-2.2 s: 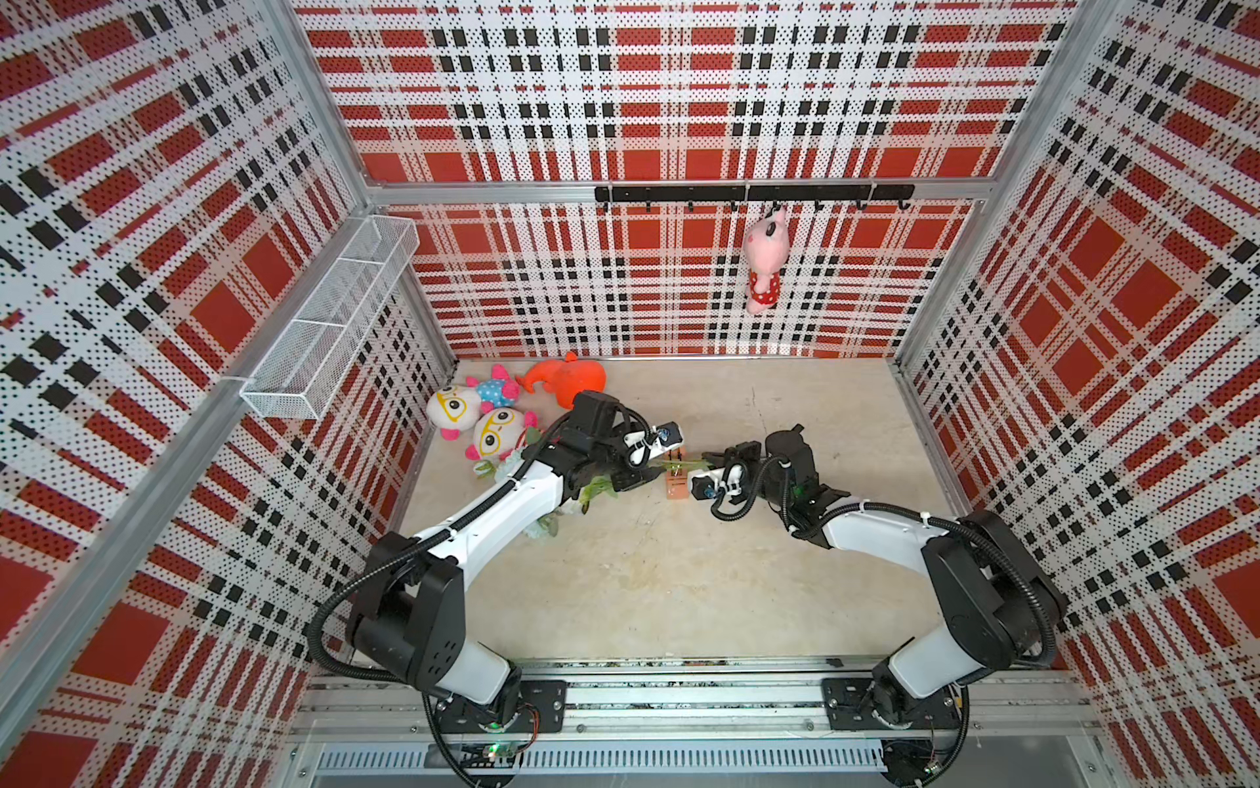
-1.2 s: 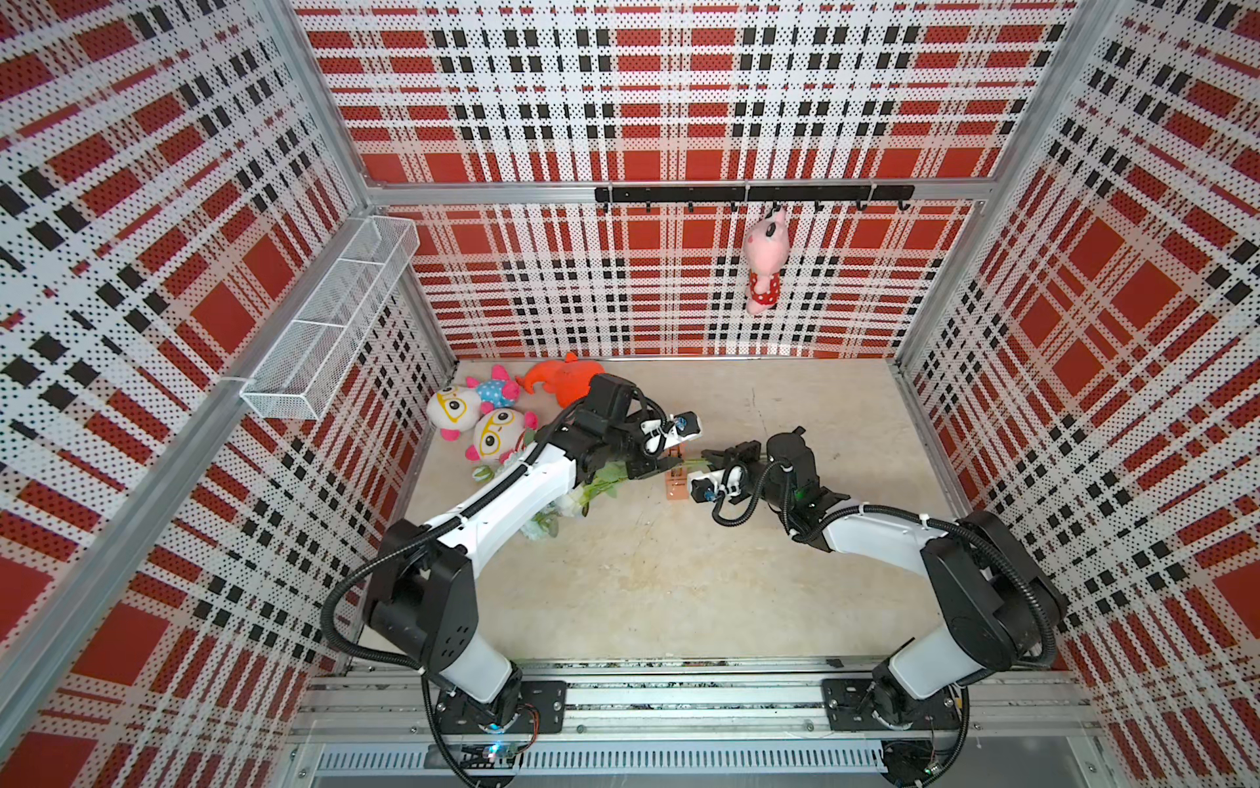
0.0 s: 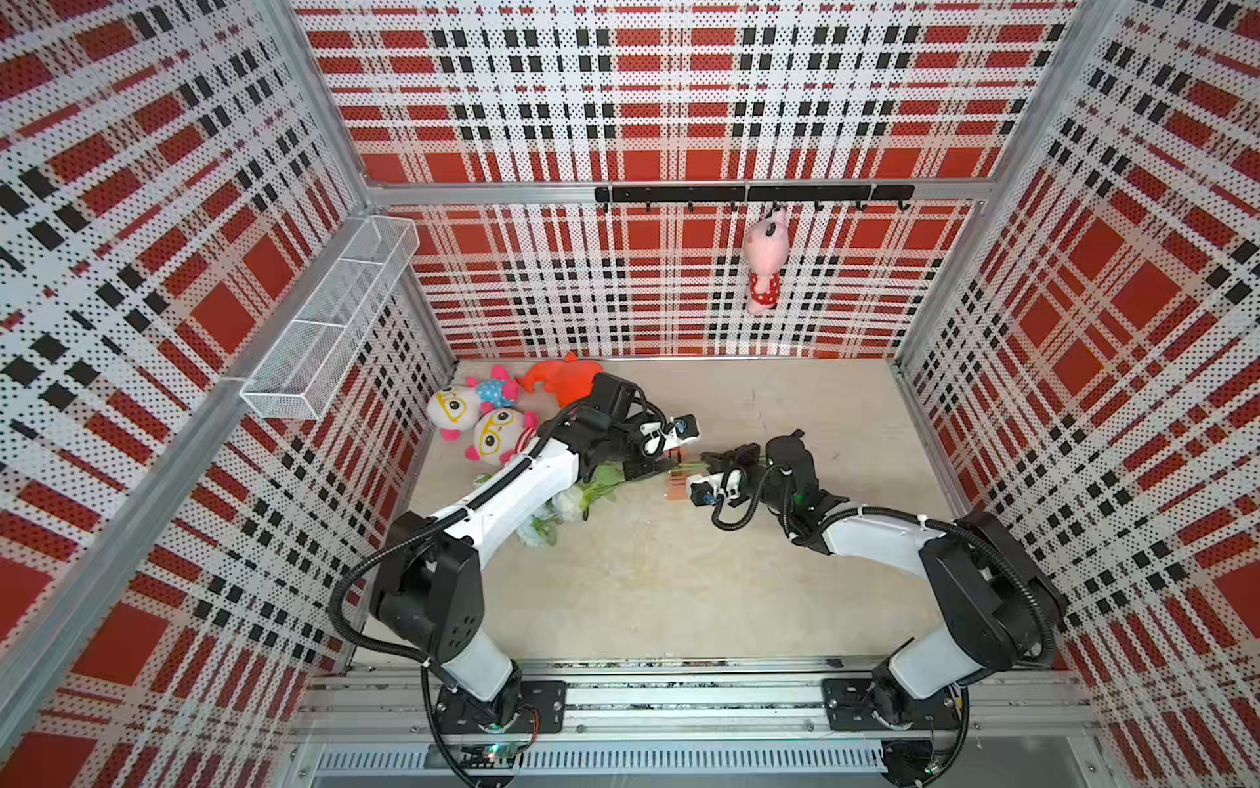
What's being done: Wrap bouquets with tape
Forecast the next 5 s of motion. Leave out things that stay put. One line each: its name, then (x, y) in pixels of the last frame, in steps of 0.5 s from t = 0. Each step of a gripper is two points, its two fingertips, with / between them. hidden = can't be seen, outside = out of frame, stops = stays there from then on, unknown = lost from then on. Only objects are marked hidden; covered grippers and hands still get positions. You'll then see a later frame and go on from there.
robot's left gripper: (671, 439)/(676, 466) (668, 450)/(672, 474) (669, 465)/(670, 471) (672, 465)/(673, 470) (669, 472)/(670, 476) (671, 462)/(672, 466) (680, 464)/(681, 468) (686, 467)/(686, 470) (690, 469)/(690, 472) (690, 467)/(690, 470) (698, 456)/(700, 475)
robot's right gripper: (703, 457)/(703, 454) (703, 457)/(703, 454) (702, 454)/(702, 451) (703, 489)/(711, 449) (754, 412)/(780, 387) (731, 442)/(740, 421) (734, 460)/(737, 437) (730, 478)/(729, 448) (726, 488)/(725, 462) (724, 484)/(723, 465) (719, 475)/(719, 472)

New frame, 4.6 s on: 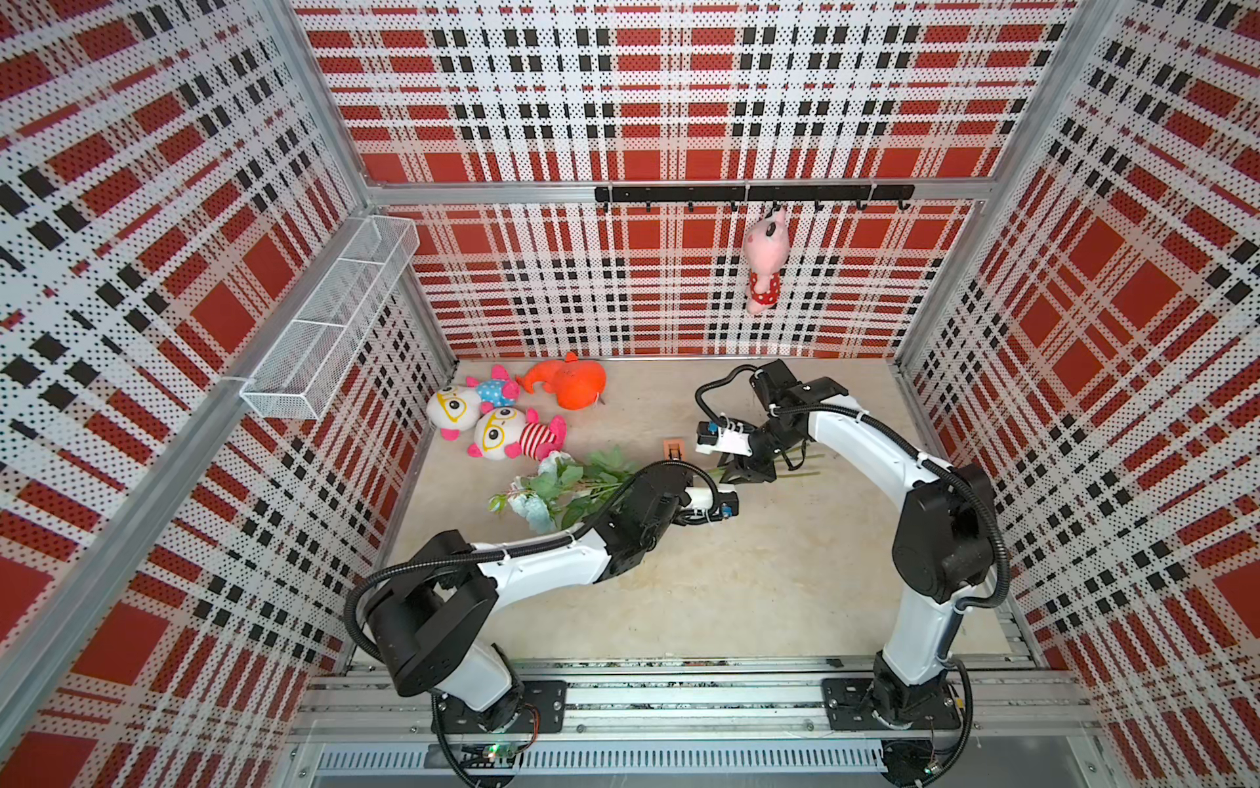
robot's left gripper: (689, 467)/(689, 470) (698, 453)/(702, 475) (656, 420)/(676, 458) (652, 402)/(666, 440) (660, 432)/(668, 469) (660, 434)/(665, 471) (654, 444)/(661, 482) (651, 455)/(654, 471) (660, 459)/(661, 463) (651, 461)/(651, 465) (655, 452)/(656, 456)
robot's right gripper: (723, 482)/(722, 467) (718, 473)/(718, 470) (717, 469)/(717, 466) (722, 463)/(722, 460) (710, 462)/(710, 459) (706, 458)/(706, 455) (703, 452)/(704, 449) (703, 447)/(703, 445) (700, 488)/(709, 441) (746, 406)/(774, 369) (702, 450)/(712, 425)

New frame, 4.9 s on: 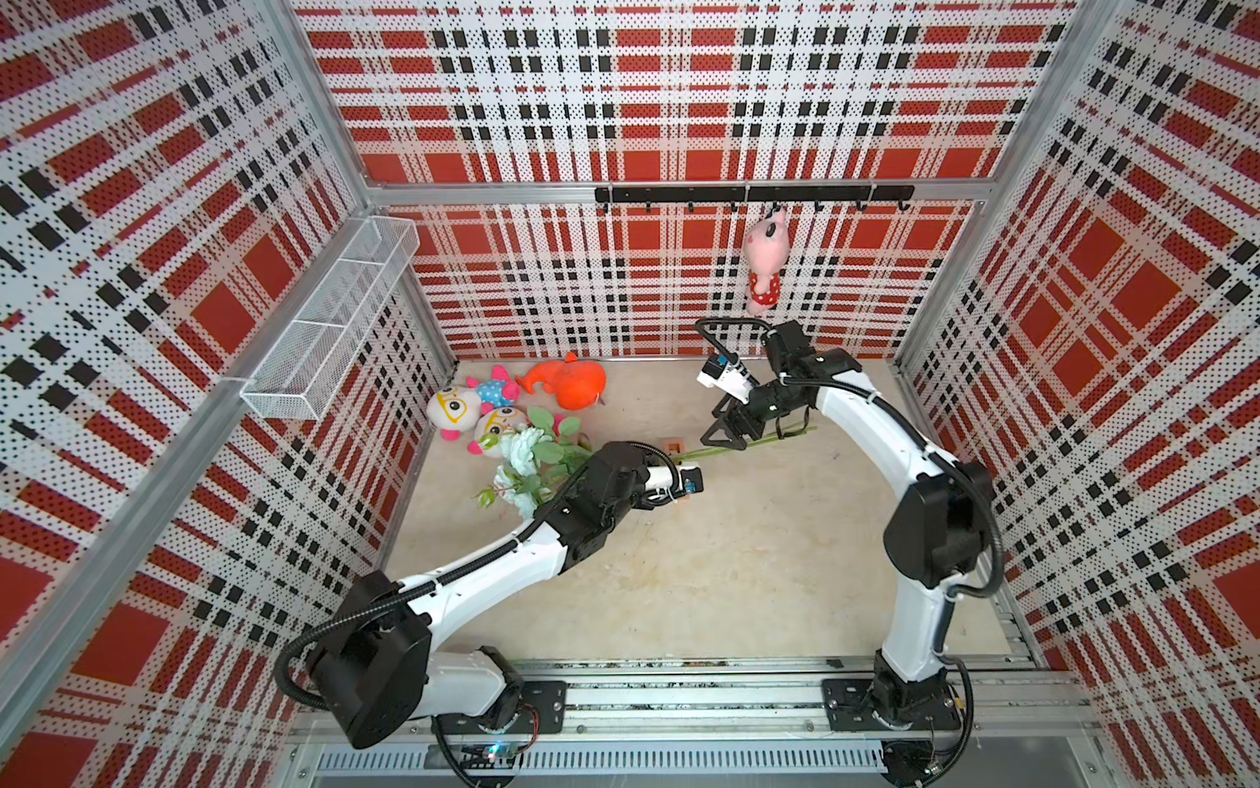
flower bouquet with long green stems: (622, 461) (622, 460) (623, 454) (624, 440) (626, 426) (621, 428) (614, 443) (615, 454) (618, 460) stops
robot's left gripper: (655, 451)/(656, 454) (656, 452)/(656, 456) (654, 451)/(654, 455) (641, 439)/(642, 443) (614, 398)/(631, 425) (641, 399)/(651, 430) (659, 436)/(664, 466) (656, 453)/(657, 456) stops
robot's right gripper: (705, 440)/(716, 414) (705, 447)/(710, 422) (710, 458)/(711, 432) (696, 449)/(696, 447) (702, 451)/(702, 448) (703, 451)/(703, 448) (707, 448)/(707, 445) (706, 446)/(707, 442) (722, 458)/(738, 403) (713, 420)/(728, 383) (701, 449)/(707, 426)

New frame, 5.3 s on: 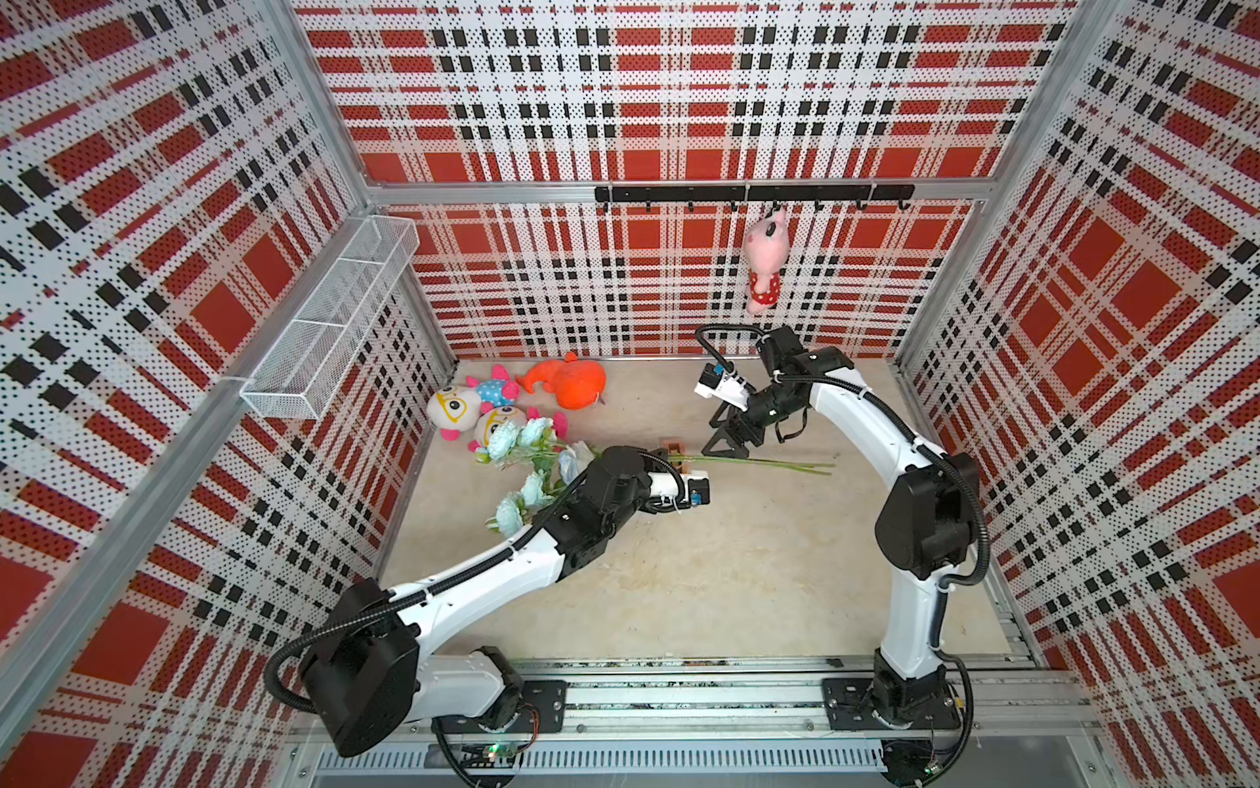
flower bouquet with long green stems: (626, 467) (623, 467) (625, 455) (636, 431) (635, 437) (637, 446) (640, 453) (630, 454) (621, 452) stops
robot's left gripper: (662, 450)/(663, 453) (659, 447)/(660, 450) (653, 440)/(653, 443) (629, 405)/(645, 432) (625, 377)/(648, 422) (649, 416)/(659, 458) (652, 439)/(654, 449) (660, 438)/(661, 442) (651, 446)/(651, 449) (649, 435)/(650, 438) (650, 434)/(651, 437)
robot's right gripper: (707, 452)/(715, 424) (722, 446)/(731, 410) (706, 447)/(707, 441) (705, 442)/(706, 439) (707, 441)/(707, 439) (707, 432)/(707, 429) (705, 430)/(705, 428) (710, 460)/(719, 418) (717, 409)/(736, 361) (705, 444)/(711, 414) (705, 445)/(706, 437)

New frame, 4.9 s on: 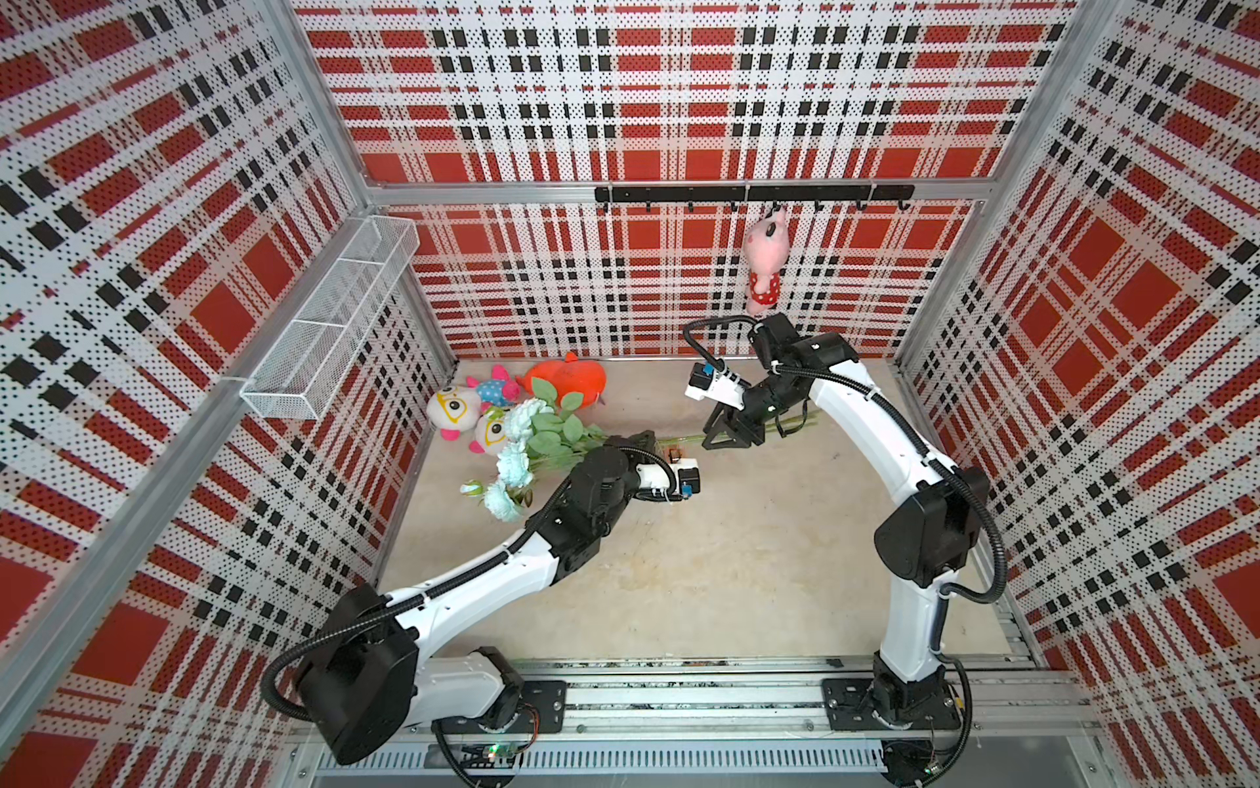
flower bouquet with long green stems: (618, 447) (621, 446) (628, 432) (618, 421) (618, 430) (619, 444) (621, 459) (622, 470) (621, 468) (621, 461) (635, 440)
robot's left gripper: (651, 434)/(651, 437) (646, 428)/(649, 443) (608, 383)/(634, 415) (653, 407)/(663, 445) (654, 429)/(657, 448) (651, 455)/(652, 460) (656, 452)/(657, 456) (657, 452)/(657, 456) (657, 449)/(658, 453) (649, 446)/(650, 450) (635, 408)/(652, 442)
robot's right gripper: (706, 445)/(708, 431) (699, 450)/(700, 447) (707, 450)/(707, 447) (708, 437)/(709, 433) (701, 430)/(702, 427) (700, 468)/(707, 420) (700, 428)/(710, 392) (697, 454)/(700, 430) (700, 460)/(701, 433) (696, 457)/(696, 455) (703, 454)/(703, 452)

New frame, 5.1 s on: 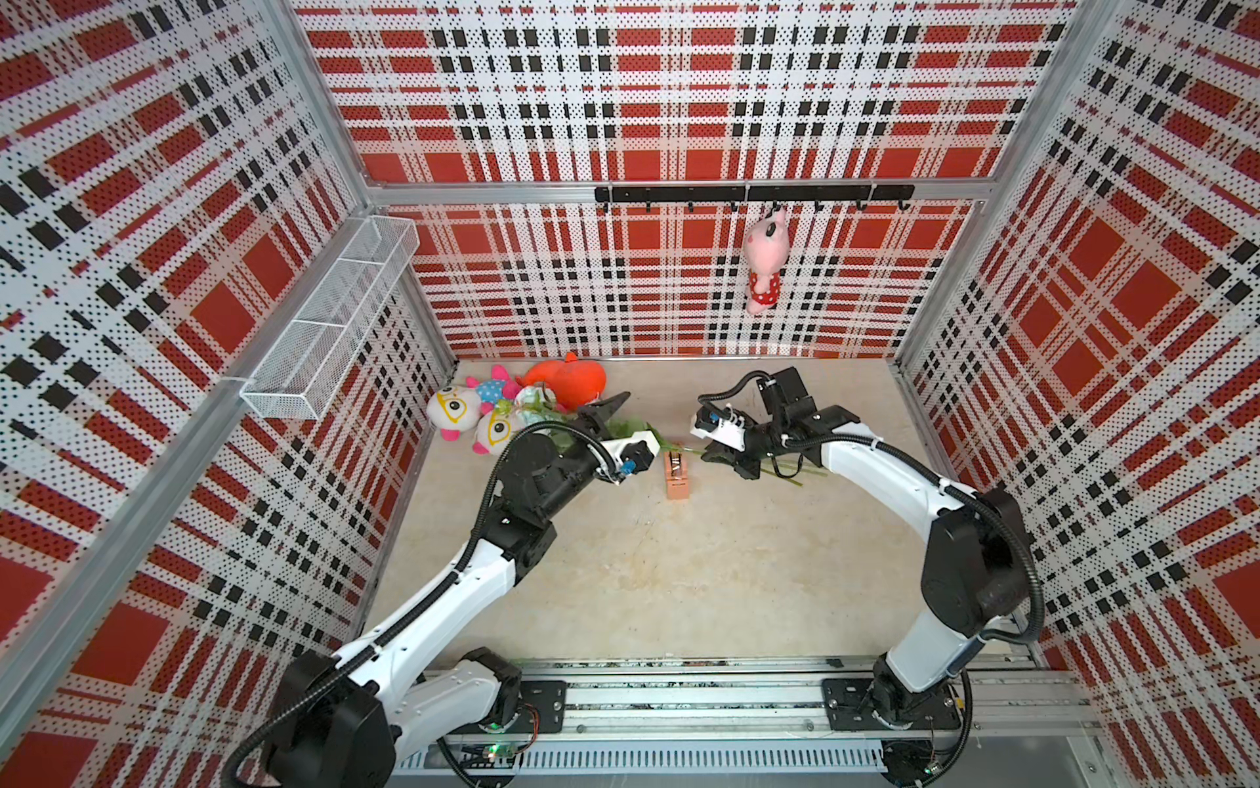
flower bouquet with long green stems: (638, 435) (618, 469) (622, 516) (622, 524) (622, 530) (624, 536) stops
robot's left gripper: (626, 393)/(648, 429) (661, 409)/(670, 452) (664, 489)/(667, 524) (660, 515)/(661, 523) (659, 520)/(660, 525) (664, 541)/(664, 547) stops
robot's right gripper: (705, 456)/(705, 453) (695, 468)/(696, 465) (694, 499)/(694, 496) (692, 518)/(693, 511) (697, 537)/(715, 494) (724, 482)/(752, 475) (686, 492)/(697, 498) (676, 493)/(686, 500) stops

